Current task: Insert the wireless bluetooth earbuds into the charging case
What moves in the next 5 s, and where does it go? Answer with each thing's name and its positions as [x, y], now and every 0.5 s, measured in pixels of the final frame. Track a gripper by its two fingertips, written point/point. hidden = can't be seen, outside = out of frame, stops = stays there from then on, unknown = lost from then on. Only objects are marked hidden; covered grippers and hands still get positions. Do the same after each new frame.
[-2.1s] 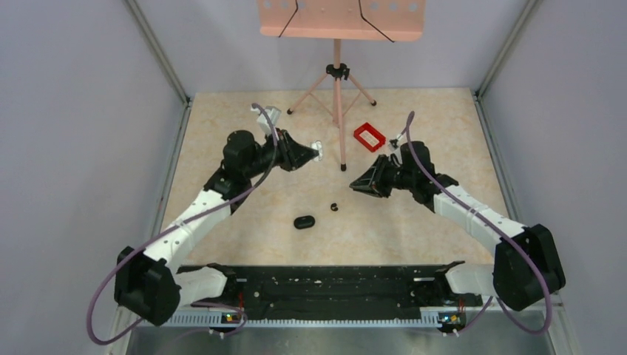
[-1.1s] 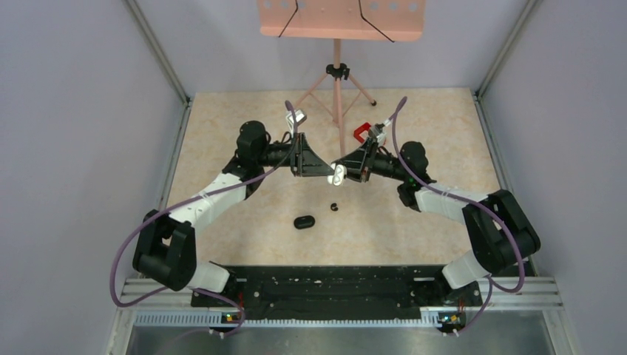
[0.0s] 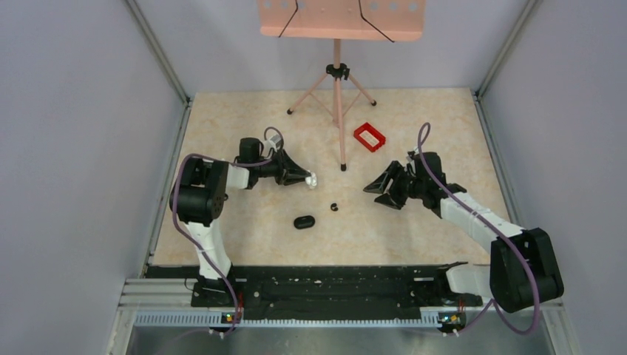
black charging case: [304, 222] [304, 222] [304, 222] [304, 222] [304, 222] [304, 222] [304, 222] hidden [340, 190] stops
robot's left gripper: [309, 177]/[310, 174] [302, 182]/[303, 180] [299, 187]/[302, 184] [292, 184]/[301, 176] [275, 175]/[288, 170] [241, 198]/[260, 184] [232, 198]/[250, 182] [243, 199]/[259, 184] [289, 199]/[303, 188] [320, 195]/[335, 183] [332, 196]/[342, 189]
robot's right gripper: [365, 189]/[375, 199] [366, 190]/[376, 199] [366, 190]/[375, 200] [366, 191]/[375, 200] [350, 199]/[362, 203] [310, 228]/[322, 214] [303, 225]/[311, 208] [303, 220]/[306, 214] [335, 192]/[342, 188] [337, 197]/[343, 193] [338, 199]/[344, 195]

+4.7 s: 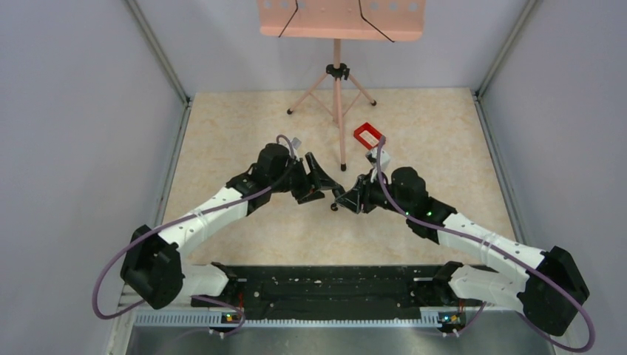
black charging case: [340, 193] [342, 194] [343, 194] [345, 190] [346, 186] [348, 180] [349, 177] [349, 177] [348, 176] [347, 176] [332, 183]
robot's left gripper: [325, 195]/[338, 186] [338, 193]/[341, 191] [342, 190]/[344, 188] [341, 186]/[343, 185] [345, 181]/[346, 180] [342, 179]/[348, 177] [342, 182]/[347, 179] [347, 182]/[349, 181] [347, 182]/[349, 180] [346, 181]/[348, 180] [336, 185]/[338, 184]
robot's right gripper: [337, 198]/[343, 194] [338, 200]/[344, 196] [339, 194]/[355, 187] [353, 185]/[361, 182] [350, 192]/[351, 192] [353, 187]/[353, 187] [354, 183]/[354, 183] [353, 184]/[354, 184] [351, 182]/[353, 183] [356, 178]/[358, 180] [360, 181]/[365, 183]

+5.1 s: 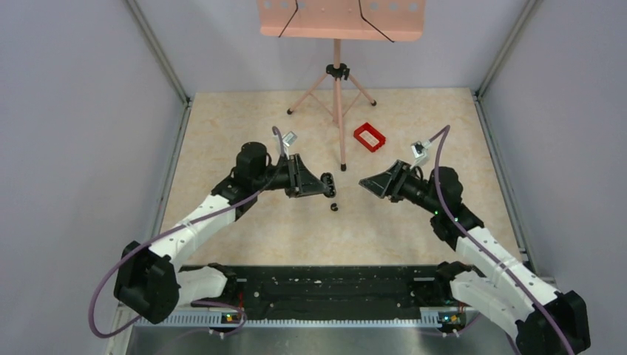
black charging case: [328, 185] [300, 213] [294, 215] [294, 214] [294, 212] stops
black earbud: [334, 207] [334, 207] hidden hidden hidden [338, 207] [338, 207] [337, 207] [341, 200] [346, 193] [350, 187]
robot's left gripper: [326, 189]/[328, 188] [298, 217]/[301, 215] [292, 219]/[296, 218] [292, 218]/[295, 216] stops
robot's right gripper: [361, 181]/[368, 182] [342, 213]/[349, 211] [330, 213]/[336, 212] [330, 204]/[337, 203] [336, 201]/[344, 198] [343, 200]/[351, 198] [339, 206]/[347, 204] [337, 207]/[345, 206] [332, 205]/[338, 204] [335, 204]/[335, 204] [352, 191]/[352, 191]

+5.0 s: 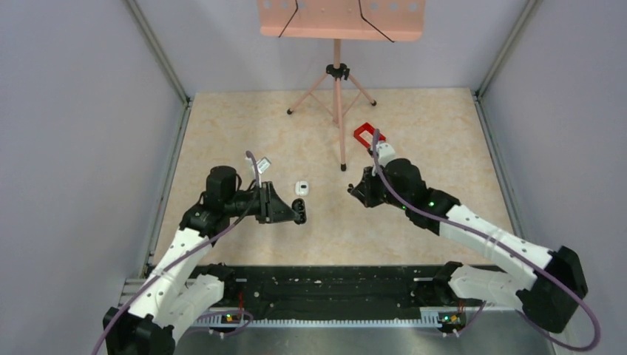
black charging case: [299, 211] [300, 199] [302, 198] [304, 190] [304, 190] [304, 191] [303, 192] [302, 193] [305, 195] [311, 199] [316, 202]
black earbud: [351, 187] [348, 192] [340, 202] [326, 190] [312, 181] hidden hidden hidden hidden hidden hidden
robot's left gripper: [297, 216]/[299, 216] [297, 205]/[299, 209] [299, 205]/[300, 209] [301, 196]/[304, 198] [302, 195]/[305, 198] [302, 197]/[304, 200] [302, 198]/[304, 200] [300, 198]/[303, 200] [305, 200]/[307, 202] [306, 202]/[309, 204] [315, 207]/[316, 207]
robot's right gripper: [353, 191]/[353, 191] [351, 196]/[351, 195] [343, 204]/[343, 203] [327, 194]/[327, 194] [312, 186]/[312, 186] [311, 190]/[311, 190] [307, 189]/[307, 189] [303, 190]/[304, 189] [305, 191]/[312, 187] [310, 189]/[319, 185] [346, 187]/[355, 184]

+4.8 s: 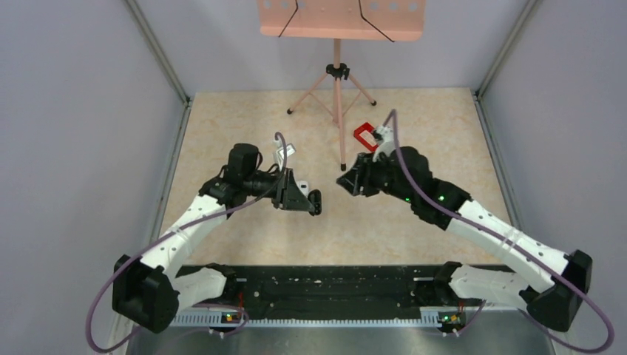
black charging case: [315, 202] [318, 201] [312, 196] [300, 189] [301, 188] [302, 188] [302, 188] [317, 184] [328, 187] [337, 189] [340, 189]
robot's left gripper: [312, 207]/[314, 208] [316, 205]/[317, 206] [303, 196]/[305, 196] [297, 194]/[298, 195] [299, 193]/[300, 193] [300, 193]/[301, 193] [300, 194]/[301, 194] [296, 192]/[302, 194] [280, 184]/[296, 184] [217, 200]/[238, 189] [215, 208]/[228, 198]
robot's right gripper: [337, 181]/[347, 178] [341, 211]/[346, 206] [338, 205]/[343, 201] [324, 197]/[326, 193] [311, 197]/[311, 192] [305, 195]/[304, 192] [303, 195]/[303, 194] [317, 188]/[317, 188] [328, 188]/[329, 187] [338, 195]/[340, 194] [341, 195]/[343, 194]

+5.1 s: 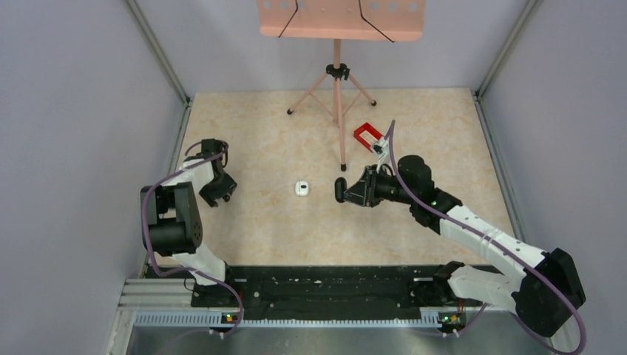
black charging case: [340, 189] [340, 189] [340, 189] [351, 188] [365, 191] [374, 199] [374, 201] [366, 199] [362, 196] stops
black earbud: [226, 197] [228, 197] [230, 196] [276, 199] [325, 206] [348, 218] [349, 227] stops
robot's left gripper: [216, 205]/[229, 195] [222, 197]/[228, 192] [228, 197]/[230, 195] [269, 188]/[270, 188] [331, 207]/[331, 207] [348, 210]/[357, 209] [341, 193]/[349, 193] [343, 190]/[361, 189] [354, 198]/[368, 197] [350, 198]/[363, 197] [343, 196]/[357, 196]
robot's right gripper: [341, 195]/[343, 194] [341, 195]/[343, 194] [341, 195]/[344, 195] [349, 196]/[352, 196] [365, 194]/[368, 194] [376, 206]/[379, 206] [376, 206]/[379, 206] [365, 205]/[368, 205] [363, 200]/[365, 200] stops

